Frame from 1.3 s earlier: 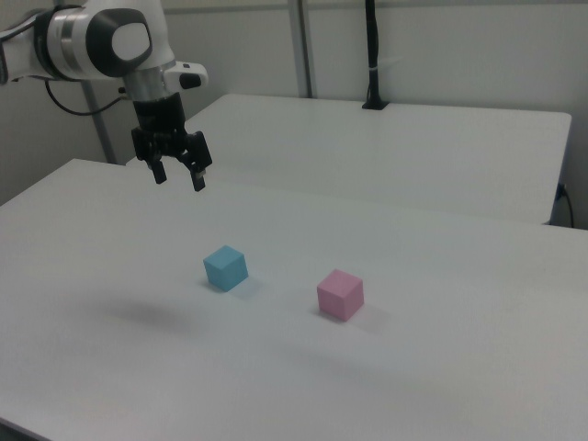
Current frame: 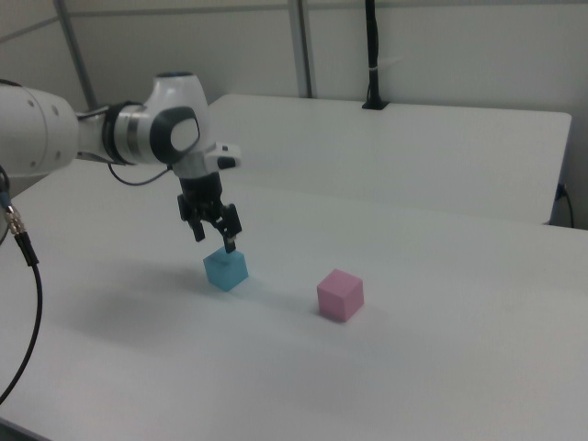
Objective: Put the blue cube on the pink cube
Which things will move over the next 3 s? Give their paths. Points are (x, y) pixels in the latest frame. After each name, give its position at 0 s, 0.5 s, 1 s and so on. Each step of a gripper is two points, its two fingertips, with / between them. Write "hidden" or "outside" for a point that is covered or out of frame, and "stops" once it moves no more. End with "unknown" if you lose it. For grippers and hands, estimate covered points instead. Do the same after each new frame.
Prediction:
blue cube: (225, 268) (225, 268) (255, 259) (287, 249) (306, 256) (325, 262) (342, 268)
gripper: (230, 250)/(202, 241) (238, 266)/(210, 257) (237, 272)/(219, 266) (297, 254)/(274, 250) (353, 274)/(328, 269) (354, 260)/(314, 253) (253, 196)/(219, 191)

